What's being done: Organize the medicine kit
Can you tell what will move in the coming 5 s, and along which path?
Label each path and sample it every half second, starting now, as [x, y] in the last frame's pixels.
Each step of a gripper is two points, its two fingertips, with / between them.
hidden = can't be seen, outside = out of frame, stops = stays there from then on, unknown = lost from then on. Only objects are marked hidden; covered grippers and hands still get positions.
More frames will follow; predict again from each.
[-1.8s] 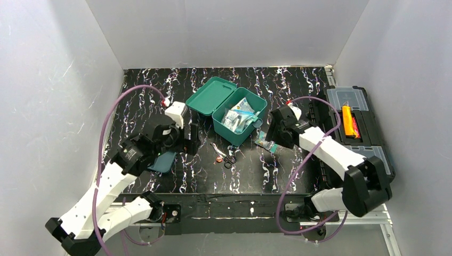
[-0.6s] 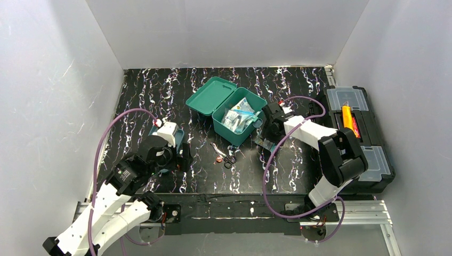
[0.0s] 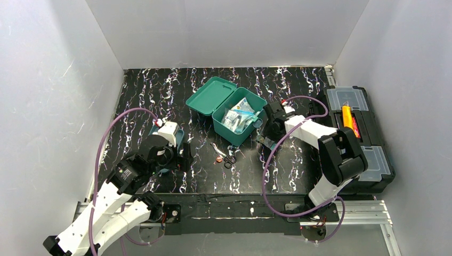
small clear and teal packet: [267, 142] [268, 141] [268, 141] [268, 142] [268, 143] [270, 149] [260, 132] [251, 116] [244, 104] [244, 108] [244, 108]
robot's right gripper: [266, 136]/[276, 141] [268, 131]/[280, 136] [268, 134]/[279, 139] [268, 135]/[276, 139] [270, 139]/[271, 140] [276, 149]/[276, 149] [277, 124]/[277, 124] [264, 107]/[264, 107] [249, 101]/[249, 101] [248, 105]/[251, 107] [242, 98]/[251, 102]

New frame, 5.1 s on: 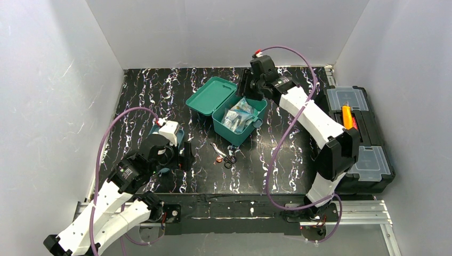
green medicine box with hinged lid: [228, 110] [228, 110] [228, 110] [228, 110] [228, 110] [228, 110] [230, 111] [236, 112] [236, 112] [234, 122] [238, 139]
small clear and teal packet: [244, 108] [244, 108] [244, 108] [244, 108] [244, 108] [244, 108] [243, 111] [244, 116] [244, 118] [244, 131] [249, 150]
black-handled scissors: [224, 156] [224, 156] [224, 156] [224, 156] [224, 156] [224, 156] [224, 156] [224, 156] [224, 156] [223, 162] [220, 178]
small round orange tin: [218, 160] [218, 160] [218, 160] [218, 160] [218, 160] [218, 160] [218, 160] [218, 160] [218, 160] [216, 165] [212, 180]
robot's left gripper: [175, 152]/[195, 158] [179, 143]/[200, 146] [194, 138]/[213, 133] [207, 134]/[223, 123] [217, 132]/[229, 122] [220, 130]/[225, 127] [218, 127]/[219, 126] [213, 120]/[213, 120] [211, 122]/[212, 122] [211, 135]/[211, 135] [212, 146]/[212, 146]
robot's right gripper: [236, 94]/[247, 96] [248, 117]/[260, 117] [263, 137]/[276, 137] [270, 146]/[284, 147] [275, 152]/[288, 154] [276, 156]/[288, 157] [276, 156]/[287, 158] [275, 159]/[285, 161] [273, 160]/[284, 161] [273, 161]/[283, 163] [272, 163]/[282, 165]

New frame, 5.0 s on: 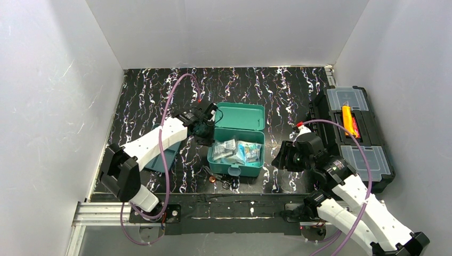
green medicine box with hinged lid: [237, 139] [241, 137] [236, 123] stops
small clear and teal packet: [249, 151] [252, 148] [247, 132] stops
robot's left gripper: [212, 145]/[212, 145] [214, 138]/[215, 138] [212, 130]/[213, 130] [204, 124]/[219, 124] [187, 129]/[207, 131] [167, 140]/[188, 143] [162, 148]/[183, 151] stops
robot's right gripper: [272, 162]/[283, 164] [272, 163]/[283, 165] [272, 165]/[283, 166] [259, 168]/[270, 165] [240, 176]/[252, 168] [214, 183]/[227, 172] [205, 189]/[219, 181] [203, 192]/[215, 186] [204, 192]/[216, 186] [205, 187]/[217, 182] [205, 184]/[216, 180]

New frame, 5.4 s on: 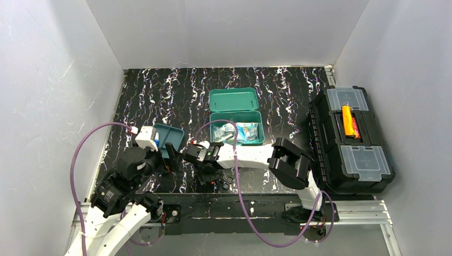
small round orange tin: [213, 182] [213, 182] hidden hidden hidden hidden hidden hidden [177, 143] stops
robot's right gripper: [205, 184]/[215, 180] [208, 182]/[215, 179] [210, 181]/[215, 179] [205, 175]/[210, 173] [179, 151]/[185, 149] [176, 142]/[181, 140] [172, 140]/[176, 138] [170, 139]/[180, 134] [170, 133]/[181, 128] [188, 139]/[200, 132] [212, 172]/[224, 163]

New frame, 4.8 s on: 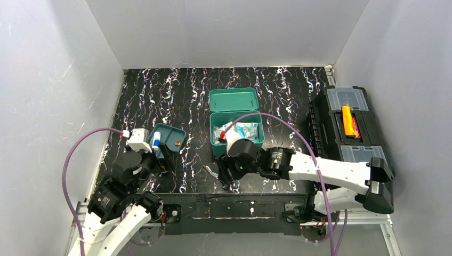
black-handled scissors: [219, 178] [219, 178] [219, 178] [219, 178] [218, 179] [215, 182] [212, 182] stops
robot's right gripper: [218, 177]/[230, 169] [230, 182]/[243, 177] [229, 174]/[234, 172] [232, 173]/[233, 173] [230, 176]/[230, 176] [227, 188]/[227, 188] [221, 189]/[221, 189] [219, 191]/[219, 191] [215, 195]/[225, 193] [213, 194]/[224, 197] [206, 191]/[215, 197]

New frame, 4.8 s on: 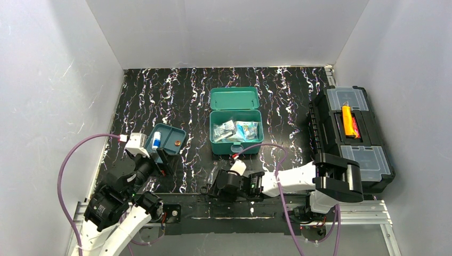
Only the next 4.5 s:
black-handled scissors: [210, 182] [210, 182] [210, 182] [210, 182] [210, 182] [210, 182] [211, 182] [216, 181] [220, 183] [220, 183]
robot's right gripper: [209, 192]/[220, 196] [206, 191]/[214, 198] [209, 191]/[215, 197] [211, 191]/[216, 197] [213, 192]/[216, 197] [214, 192]/[215, 194] [216, 192]/[217, 193] [221, 192]/[222, 193] [225, 193]/[226, 194] [227, 193]/[228, 193]

